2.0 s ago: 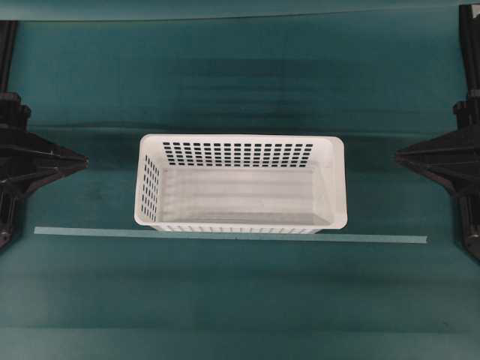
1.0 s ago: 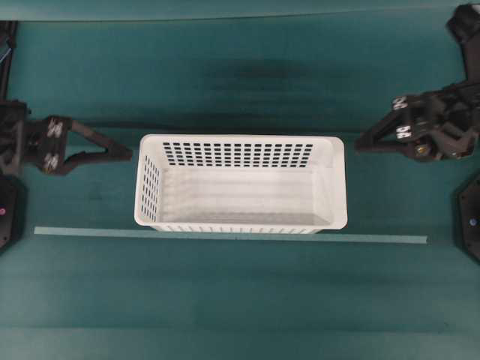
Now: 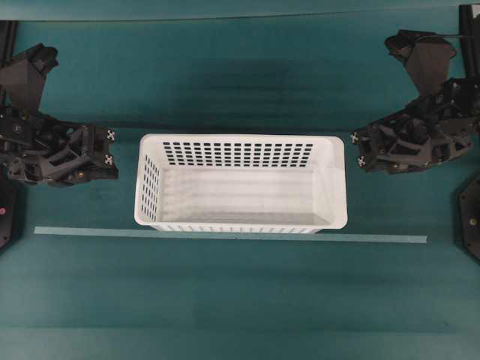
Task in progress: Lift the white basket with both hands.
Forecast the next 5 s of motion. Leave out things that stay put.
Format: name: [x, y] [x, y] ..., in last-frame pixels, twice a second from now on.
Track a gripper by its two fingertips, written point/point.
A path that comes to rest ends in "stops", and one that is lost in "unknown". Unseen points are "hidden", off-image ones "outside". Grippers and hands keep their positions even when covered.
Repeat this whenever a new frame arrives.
white perforated plastic basket: [241, 184] [241, 184] [241, 184] [241, 184] [241, 184] [240, 185] [241, 184] [245, 170] [251, 142] [257, 115] [256, 86]
robot's left gripper: [120, 170]/[124, 169] [107, 174]/[147, 166] [134, 181]/[174, 173] [148, 192]/[188, 186] [151, 192]/[189, 187] [165, 191]/[174, 189] [164, 191]/[174, 189] [171, 182]/[179, 180] [174, 157]/[183, 155] [161, 123]/[170, 121] [141, 79]/[150, 75]
robot's right gripper: [365, 166]/[367, 166] [337, 173]/[378, 170] [315, 184]/[359, 190] [301, 191]/[343, 196] [298, 189]/[337, 195] [309, 191]/[320, 192] [309, 190]/[319, 191] [317, 182]/[327, 184] [335, 162]/[347, 164] [340, 130]/[352, 133] [350, 99]/[362, 103]

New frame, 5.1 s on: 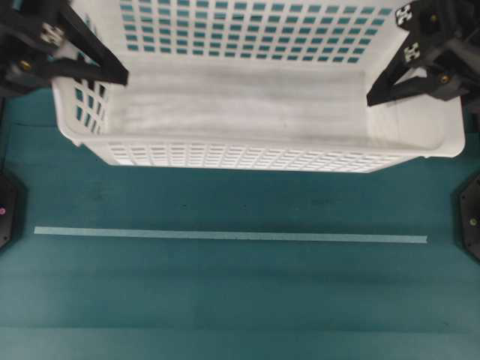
white perforated plastic basket: [256, 78] [259, 76] [263, 75] [258, 106] [253, 143] [248, 165] [242, 179] [240, 185] [239, 186] [240, 184] [240, 181]
robot's left gripper: [132, 65]/[140, 60] [124, 62]/[132, 57] [127, 62]/[136, 57] [147, 103]/[157, 101] [164, 146]/[173, 146] [167, 169]/[175, 170] [169, 179]/[177, 180] [170, 184]/[173, 185] [170, 185]/[174, 185] [172, 185]/[178, 186] [164, 185]/[199, 191]
robot's right gripper: [353, 91]/[364, 95] [365, 78]/[378, 82] [369, 78]/[382, 82] [346, 116]/[359, 117] [331, 157]/[343, 157] [317, 186]/[328, 185] [308, 199]/[319, 198] [304, 203]/[315, 202] [305, 205]/[315, 204] [307, 201]/[317, 200] [295, 195]/[321, 190]

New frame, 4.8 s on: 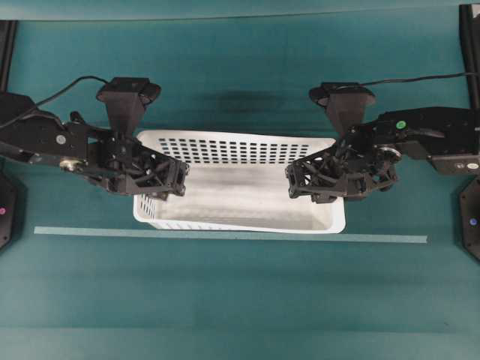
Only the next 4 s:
robot's left gripper: [167, 185]/[191, 188] [167, 184]/[201, 189] [167, 185]/[202, 190] [160, 184]/[195, 190] [148, 180]/[182, 185] [105, 167]/[130, 169] [73, 151]/[84, 153] [83, 130]/[77, 152] [53, 108]/[36, 152]
robot's right gripper: [305, 198]/[316, 196] [285, 197]/[327, 189] [285, 196]/[327, 189] [290, 191]/[335, 186] [308, 186]/[354, 181] [335, 162]/[379, 159] [347, 140]/[374, 130] [389, 129]/[393, 102] [412, 147]/[411, 90]

